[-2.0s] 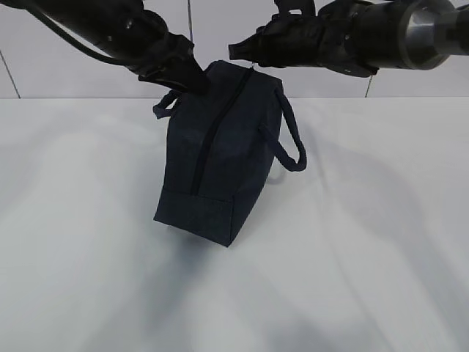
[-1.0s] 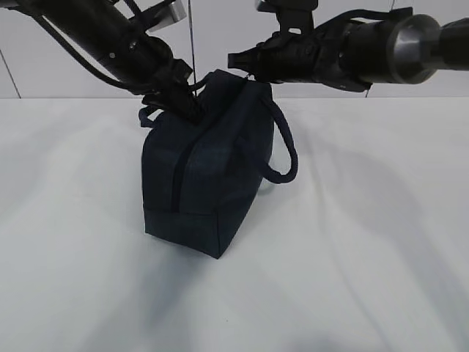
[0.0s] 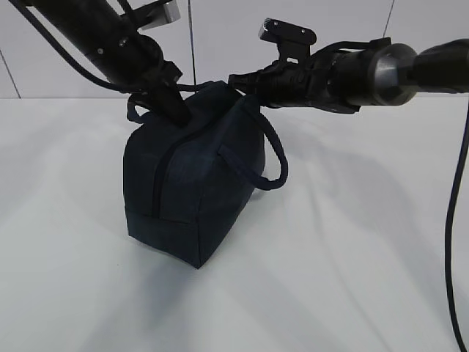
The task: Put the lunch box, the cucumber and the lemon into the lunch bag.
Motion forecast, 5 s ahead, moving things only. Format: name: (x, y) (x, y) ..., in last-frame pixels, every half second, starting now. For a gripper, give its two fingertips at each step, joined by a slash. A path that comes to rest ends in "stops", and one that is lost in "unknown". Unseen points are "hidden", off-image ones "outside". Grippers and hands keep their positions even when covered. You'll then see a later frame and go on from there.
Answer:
dark blue zippered lunch bag: (192, 173) (191, 174) (190, 172) (189, 170) (187, 171) (177, 170) (172, 174) (174, 172) (176, 170) (173, 168) (167, 166)
robot's left gripper: (186, 124)/(186, 124) (186, 125)/(186, 125) (186, 105)/(199, 105) (197, 111)/(210, 110) (205, 112)/(205, 112) (201, 109)/(201, 109) (197, 113)/(197, 113) (197, 114)/(197, 114) (196, 114)/(198, 114) (184, 122)/(197, 122) (168, 111)/(181, 110)
robot's right gripper: (257, 92)/(257, 92) (254, 92)/(254, 92) (250, 79)/(250, 79) (247, 74)/(247, 74) (250, 75)/(250, 75) (247, 90)/(247, 90) (244, 100)/(244, 100) (244, 101)/(244, 101) (244, 76)/(244, 75) (234, 59)/(251, 52) (222, 30)/(241, 22)

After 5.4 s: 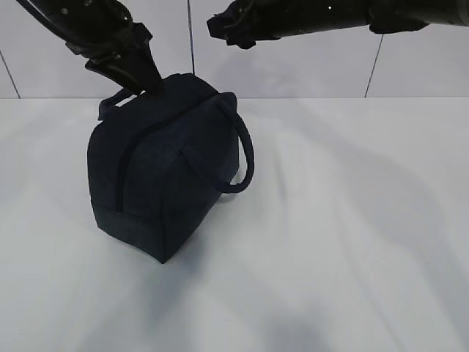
robot's left gripper: (144, 90)/(159, 90) (96, 41)/(113, 42) (27, 38)/(46, 40) outside outside stops
robot's right gripper: (214, 25)/(231, 15) (214, 21)/(231, 9) outside (225, 13)/outside (242, 2)/outside (260, 22)/(278, 3) (275, 32)/(294, 10) (289, 36)/(309, 12) (297, 71)/(316, 46) (302, 65)/(322, 41) (307, 60)/(327, 36)

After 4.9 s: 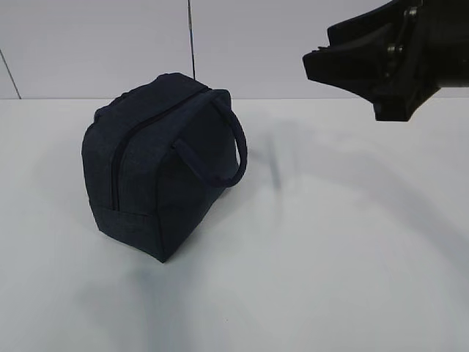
robot's right gripper: (307, 60)/(327, 36) (307, 61)/(328, 37) (310, 58)/(331, 35) (310, 58)/(331, 34) (310, 58)/(331, 34) (310, 56)/(331, 31) (320, 22)/(345, 1) (325, 15)/outside (350, 17)/outside (352, 52)/(381, 33) (343, 85)/(369, 65)

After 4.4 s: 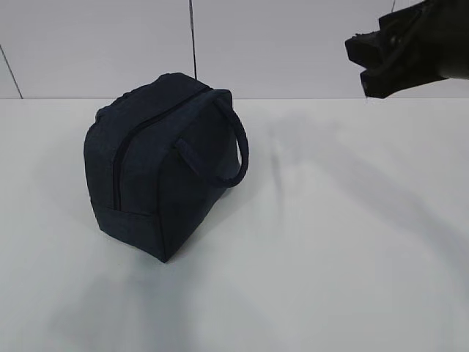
robot's right gripper: (352, 48)/(380, 29) (347, 67)/(375, 48) (338, 107)/(363, 89) (346, 119)/(370, 99) (390, 133)/(414, 108) (468, 204)/outside outside outside stops

